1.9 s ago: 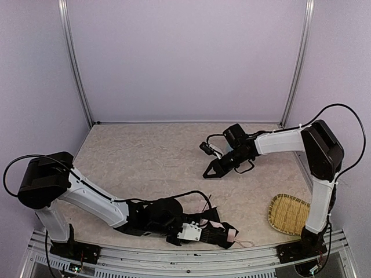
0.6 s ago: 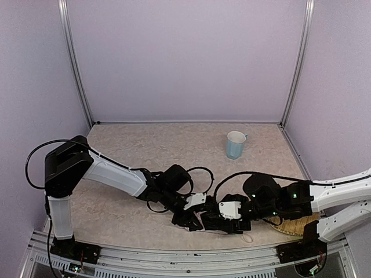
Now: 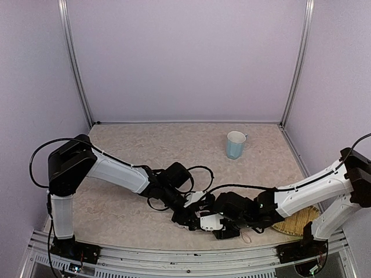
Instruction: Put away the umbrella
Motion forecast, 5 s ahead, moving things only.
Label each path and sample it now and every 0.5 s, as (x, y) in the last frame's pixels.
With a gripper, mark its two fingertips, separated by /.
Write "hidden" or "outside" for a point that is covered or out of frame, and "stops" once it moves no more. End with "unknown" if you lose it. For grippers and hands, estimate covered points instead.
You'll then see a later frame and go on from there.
pink and black folding umbrella: (211, 221) (208, 219) (202, 202) (196, 165) (192, 141) (191, 140) (191, 141) (198, 136) (195, 158) (190, 199) (189, 218)
robot's left gripper: (200, 222)/(199, 229) (190, 210)/(190, 229) (163, 151)/(175, 181) (149, 160)/(156, 183) (178, 173)/(183, 193) (192, 171)/(196, 187) (192, 169)/(197, 185) (184, 185)/(184, 185) (188, 170)/(188, 171) (187, 175)/(187, 175) (183, 198)/(183, 198)
robot's right gripper: (214, 232)/(213, 215) (210, 225)/(210, 218) (213, 214)/(213, 207) (209, 164)/(210, 156) (199, 152)/(200, 143) (198, 153)/(199, 144) (198, 154)/(199, 145) (205, 148)/(206, 140) (207, 171)/(204, 163) (197, 214)/(195, 205) (195, 231)/(194, 223)

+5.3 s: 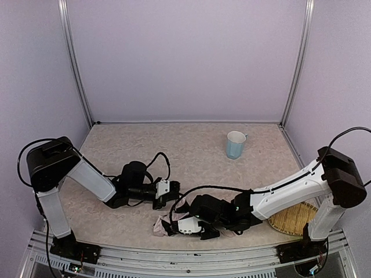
pink and black folding umbrella: (190, 223) (190, 225) (187, 225) (186, 227) (188, 227) (191, 227) (192, 225) (192, 222) (189, 204) (185, 167) (189, 135)
robot's left gripper: (182, 195)/(182, 195) (184, 161)/(186, 168) (160, 143)/(169, 155) (156, 209)/(161, 231) (167, 218)/(169, 244) (174, 223)/(176, 235) (177, 217)/(180, 236) (179, 224)/(180, 228) (174, 204)/(177, 210) (166, 167)/(169, 173) (167, 128)/(171, 135)
robot's right gripper: (195, 230)/(194, 222) (196, 231)/(195, 223) (195, 232)/(194, 224) (194, 236)/(193, 229) (198, 239)/(197, 233) (200, 237)/(200, 232) (201, 236)/(201, 231) (203, 233)/(203, 228) (205, 213)/(210, 192) (221, 190)/(229, 165) (208, 188)/(210, 162)

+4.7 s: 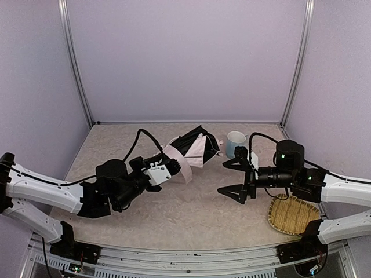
pink and black folding umbrella: (184, 153) (192, 125) (196, 126) (191, 135) (186, 143) (190, 135) (204, 147) (211, 188) (212, 213) (210, 227) (208, 233)
robot's left gripper: (165, 154)/(169, 160) (169, 125)/(173, 133) (173, 124)/(177, 132) (172, 125)/(176, 133) (163, 147)/(167, 154) (163, 131)/(167, 137) (180, 159)/(181, 167) (190, 187)/(189, 195) (195, 209)/(193, 216) (189, 217)/(188, 224) (188, 229)/(187, 234)
robot's right gripper: (218, 190)/(224, 165) (203, 184)/(203, 157) (190, 184)/(186, 168) (189, 175)/(188, 175) (207, 145)/(207, 144) (203, 175)/(203, 175) (208, 167)/(208, 166) (205, 163)/(205, 163) (200, 195)/(200, 194) (194, 214)/(194, 214) (194, 227)/(194, 227)

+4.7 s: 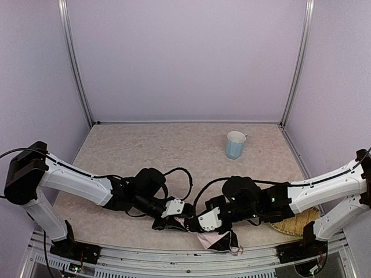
pink and black folding umbrella: (209, 232) (208, 234) (204, 227) (193, 200) (180, 176) (173, 172) (165, 168) (158, 164) (152, 162) stops
robot's left gripper: (189, 222)/(187, 228) (188, 229)/(186, 235) (187, 226)/(186, 232) (184, 208)/(184, 213) (163, 184)/(165, 186) (141, 176)/(150, 172) (127, 165)/(142, 166) (157, 159)/(169, 176) (154, 155)/(162, 162) (148, 154)/(164, 160) (119, 120)/(138, 121)
robot's right gripper: (194, 220)/(194, 220) (193, 229)/(193, 228) (189, 232)/(187, 225) (188, 224)/(186, 212) (204, 186)/(207, 177) (205, 184)/(209, 175) (209, 184)/(213, 173) (211, 185)/(215, 173) (213, 186)/(217, 175) (218, 181)/(225, 169) (271, 152)/(286, 152)

